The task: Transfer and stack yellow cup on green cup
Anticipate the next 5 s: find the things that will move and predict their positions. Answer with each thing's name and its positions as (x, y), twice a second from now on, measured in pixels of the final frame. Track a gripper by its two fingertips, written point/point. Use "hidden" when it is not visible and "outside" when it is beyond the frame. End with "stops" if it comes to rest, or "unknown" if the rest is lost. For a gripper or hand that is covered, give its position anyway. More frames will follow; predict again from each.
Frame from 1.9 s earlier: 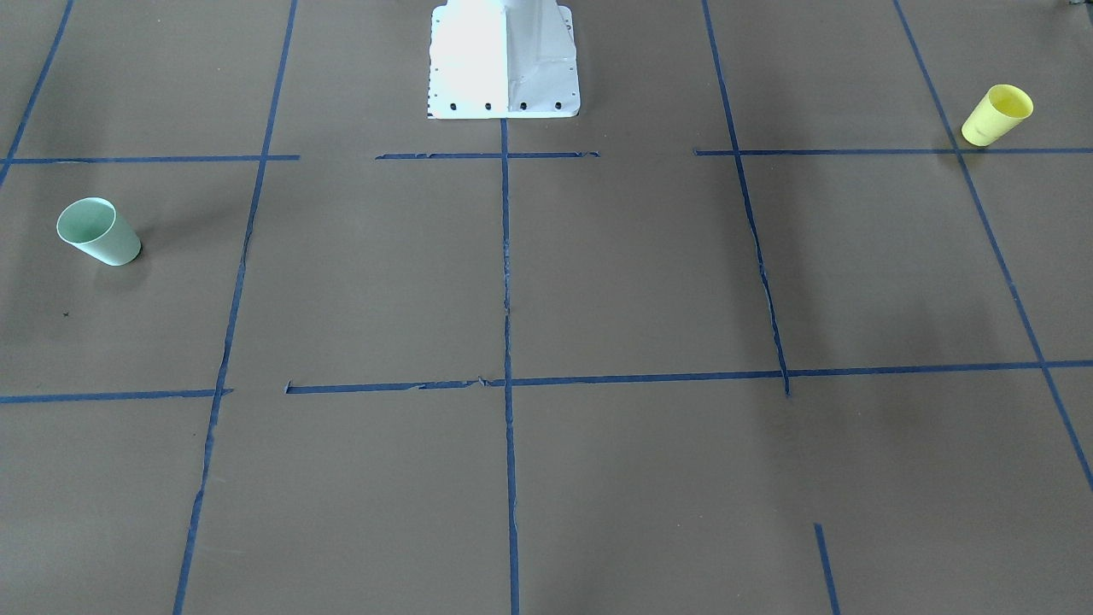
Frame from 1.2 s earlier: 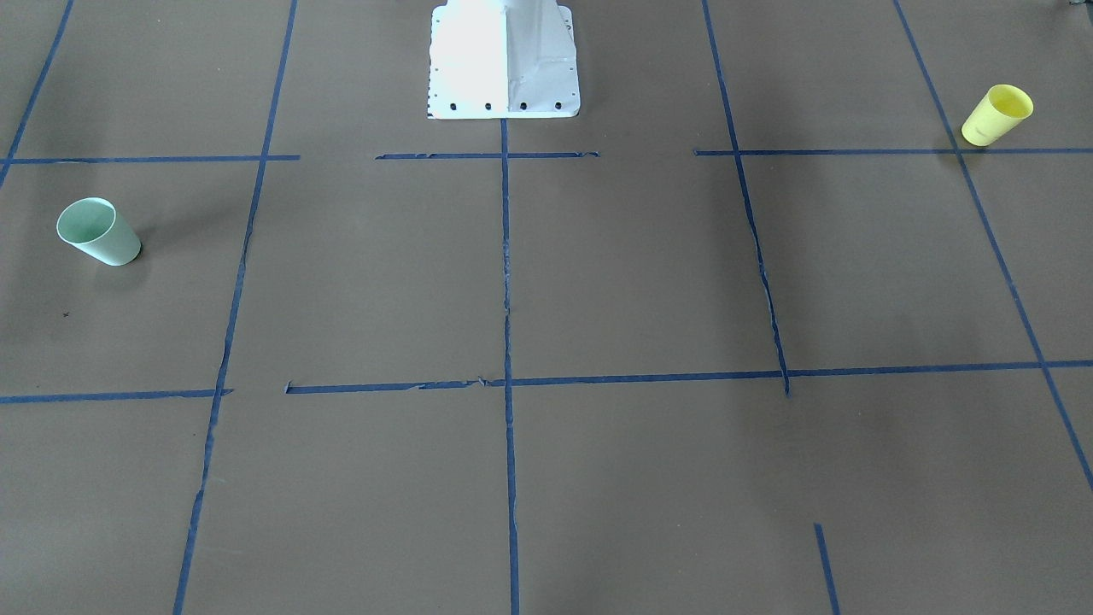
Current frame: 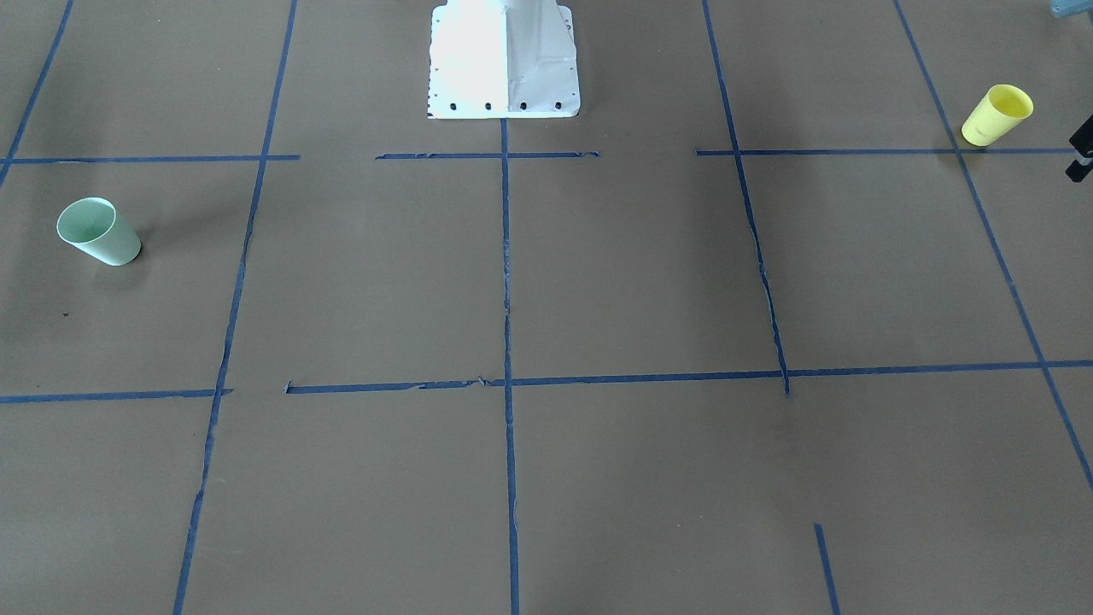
robot's left gripper: outside/(1079, 180) (1091, 175)/(1035, 194) outside/(1066, 193) outside/(1066, 205) outside/(1088, 199) (1060, 147)/(1056, 192) (998, 113)/(1008, 157) (965, 104)/(986, 141) (961, 103)/(983, 139) (963, 100)/(983, 136) (974, 104)/(992, 140)

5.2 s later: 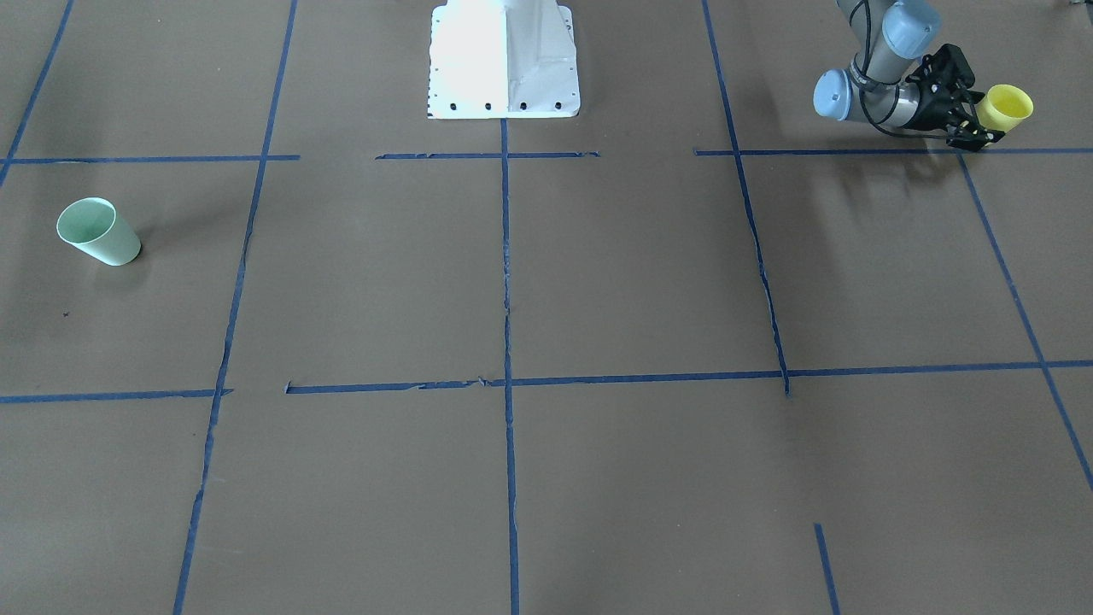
yellow cup: (997, 114) (997, 114) (1008, 109) (1026, 101) (1043, 93) hidden hidden hidden hidden hidden (890, 349)
robot's left gripper: (981, 103)/(999, 138) (992, 100)/(1010, 136) (995, 103)/(1012, 138) (1007, 106)/(1019, 133) (1046, 91)/(1056, 118) (1084, 111)/(1090, 141) outside outside outside outside (974, 398)/(905, 397)

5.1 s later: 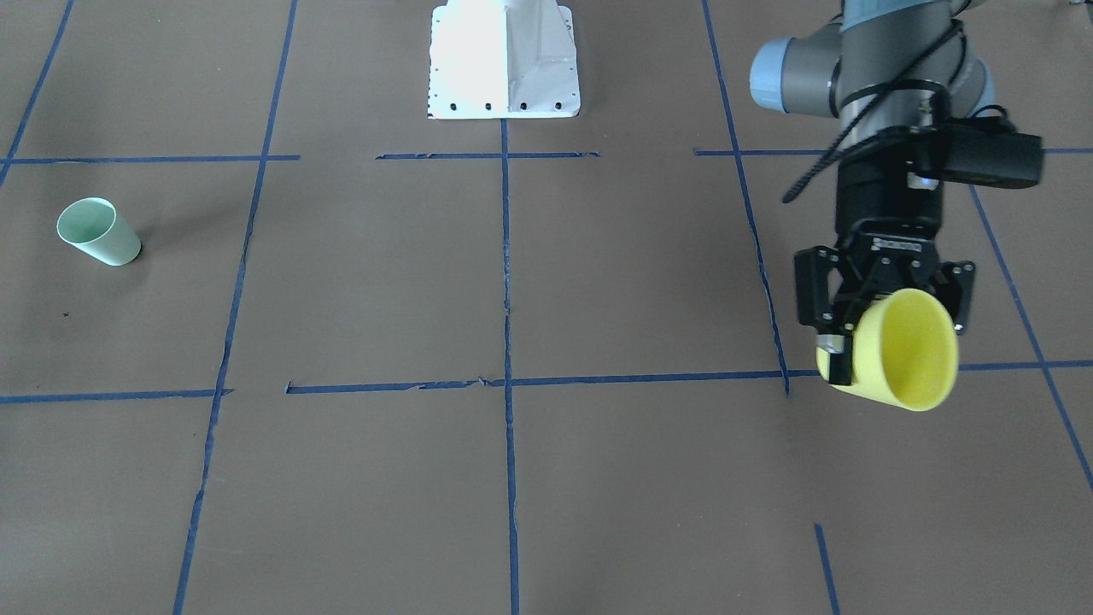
yellow cup: (890, 349) (699, 306) (633, 303) (569, 301) (522, 298) stops
robot's left gripper: (944, 395)/(873, 392) (719, 350)/(650, 345) (611, 337)/(546, 337) (565, 335)/(503, 335) (544, 331)/(484, 332) stops
robot's right gripper: outside outside (62, 241)/outside (233, 223)/(141, 240) (400, 274)/(303, 287) (491, 253)/(400, 267) (518, 268)/(428, 278) (509, 287)/(425, 294) (510, 292)/(433, 299) (508, 306)/(454, 311) (506, 308)/(459, 313)

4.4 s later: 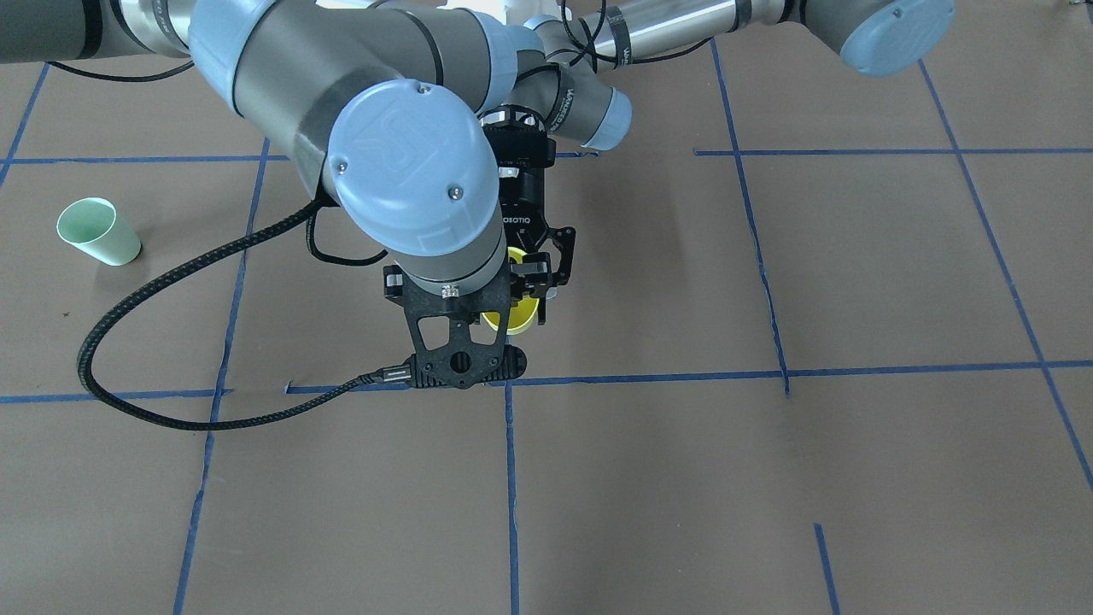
yellow cup: (514, 294) (514, 294) (514, 294) (514, 294) (515, 295) (516, 296) (466, 288) (413, 280) (333, 261) (233, 232) (133, 204)
robot's left gripper: (540, 326)/(482, 325) (540, 326)/(482, 325) (540, 325)/(482, 325) (540, 325)/(481, 325) (541, 325)/(483, 325) (558, 320)/(477, 320) (570, 324)/(490, 325) (572, 319)/(491, 319) (607, 307)/(522, 303) (638, 321)/(556, 310) (658, 346)/(582, 335)
robot's right gripper: (509, 303)/(451, 308) (506, 309)/(457, 313) (501, 308)/(463, 311) (498, 307)/(465, 310) (480, 303)/(477, 303) (477, 294)/(475, 294) (481, 268)/(478, 269) (394, 278)/(391, 279) (264, 253)/(261, 253) (135, 202)/(133, 203) (56, 186)/(53, 186)

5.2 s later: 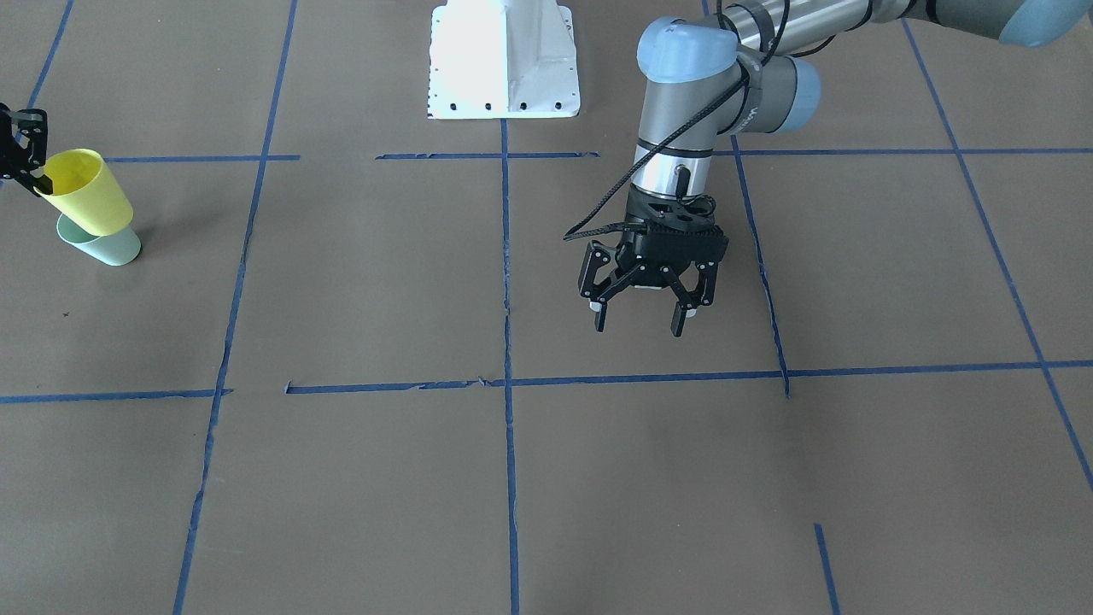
yellow cup: (87, 191) (78, 199) (68, 207) (74, 215) (88, 222) stops
robot's left gripper: (672, 340)/(599, 334) (687, 307)/(618, 306) (684, 301)/(615, 301) (681, 298)/(613, 299) (681, 298)/(613, 299) (691, 299)/(622, 301) (774, 296)/(700, 295) (966, 279)/(889, 264) outside/(1036, 211) outside outside
robot's right gripper: (38, 188)/(36, 189) (23, 205)/(20, 205) (17, 208)/(15, 208) (17, 199)/(14, 200) (17, 197)/(13, 198) (34, 187)/outside outside outside outside stops

